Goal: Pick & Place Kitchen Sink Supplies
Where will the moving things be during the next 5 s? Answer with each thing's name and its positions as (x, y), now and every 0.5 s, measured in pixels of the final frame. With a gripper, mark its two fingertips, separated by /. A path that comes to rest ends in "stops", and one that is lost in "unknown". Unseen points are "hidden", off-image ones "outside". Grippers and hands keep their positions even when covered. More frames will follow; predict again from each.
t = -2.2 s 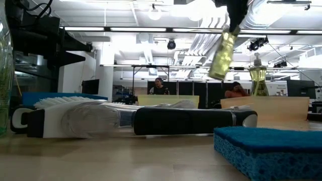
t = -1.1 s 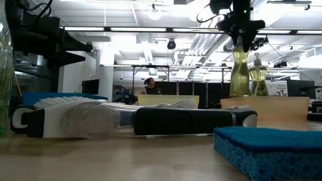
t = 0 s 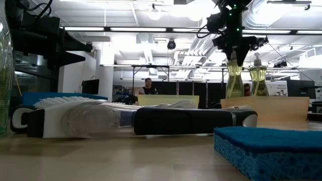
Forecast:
robot's right gripper: (240, 67)/(232, 66) (239, 72)/(232, 72) (238, 72)/(233, 72) (238, 72)/(236, 71) (238, 72)/(239, 71) (241, 72)/(245, 69) (242, 68)/(249, 65) (245, 60)/(251, 57) (241, 48)/(247, 46) (239, 26)/(242, 33) (254, 7)/(250, 22)

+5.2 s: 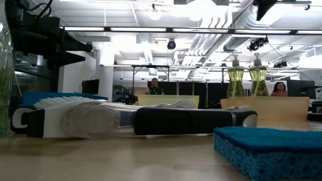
black-handled dish brush: (233, 115) (233, 115) (233, 115) (233, 115) (233, 115) (233, 115) (232, 115) (238, 115) (227, 104) (202, 88) (177, 71)
robot's right gripper: (268, 3)/(260, 21) (300, 18)/(270, 38) (247, 62)/(251, 75) (219, 86)/(247, 94) (216, 102)/(248, 108) (213, 116)/(238, 121) (219, 117)/(236, 121) (230, 119)/(239, 121) (221, 92)/(229, 96) (198, 60)/(203, 65) (170, 58)/(174, 62)

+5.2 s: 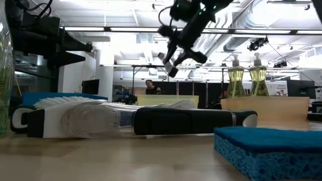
black-handled dish brush: (168, 64) (164, 77) (161, 86) (160, 91) (158, 95) (156, 96) stops
robot's right gripper: (165, 65)/(169, 69) (154, 79)/(159, 83) (153, 83)/(157, 87) (154, 86)/(158, 89) (153, 86)/(159, 91) (153, 86)/(160, 91) (143, 68)/(149, 75) (139, 48)/(143, 57) (151, 68)/(156, 73) (159, 99)/(163, 100) (149, 107)/(157, 106)

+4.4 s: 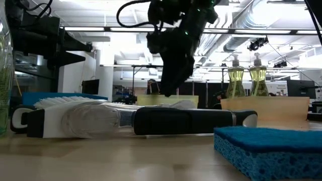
black-handled dish brush: (142, 115) (142, 115) (142, 115) (142, 115) (142, 115) (140, 106) (144, 91) (164, 69) (179, 64) (194, 60) (192, 70)
robot's right gripper: (161, 93)/(165, 97) (150, 107)/(157, 105) (146, 115)/(155, 114) (147, 115)/(155, 114) (152, 118)/(157, 117) (151, 117)/(154, 117) (161, 95)/(164, 97) (185, 61)/(189, 66) (199, 48)/(205, 52) (199, 55)/(206, 59) (187, 71)/(194, 74)

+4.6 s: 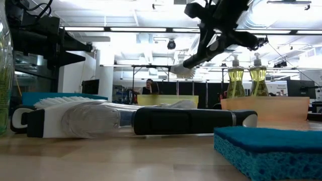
black-handled dish brush: (197, 59) (191, 73) (185, 86) (180, 94) (178, 97) stops
robot's right gripper: (198, 57)/(205, 61) (185, 75)/(192, 77) (178, 87)/(184, 90) (173, 91)/(179, 94) (173, 96)/(179, 99) (171, 95)/(180, 99) (169, 93)/(180, 98) (170, 76)/(181, 82) (169, 58)/(179, 66) (173, 33)/(178, 47) (199, 30)/(198, 44)

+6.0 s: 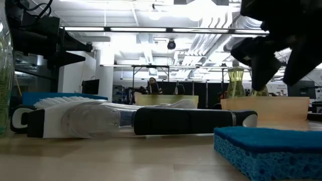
black-handled dish brush: (142, 120) (142, 120) (142, 120) (142, 120) (142, 120) (143, 119) (147, 108) (161, 75) (182, 65) (195, 72) (205, 81)
robot's right gripper: (281, 85)/(253, 90) (264, 102)/(238, 100) (256, 120)/(232, 115) (254, 121)/(230, 116) (244, 125)/(227, 121) (246, 125)/(237, 124) (251, 113)/(241, 113) (233, 78)/(229, 81) (220, 58)/(222, 61) (211, 62)/(215, 64) (222, 73)/(226, 74)

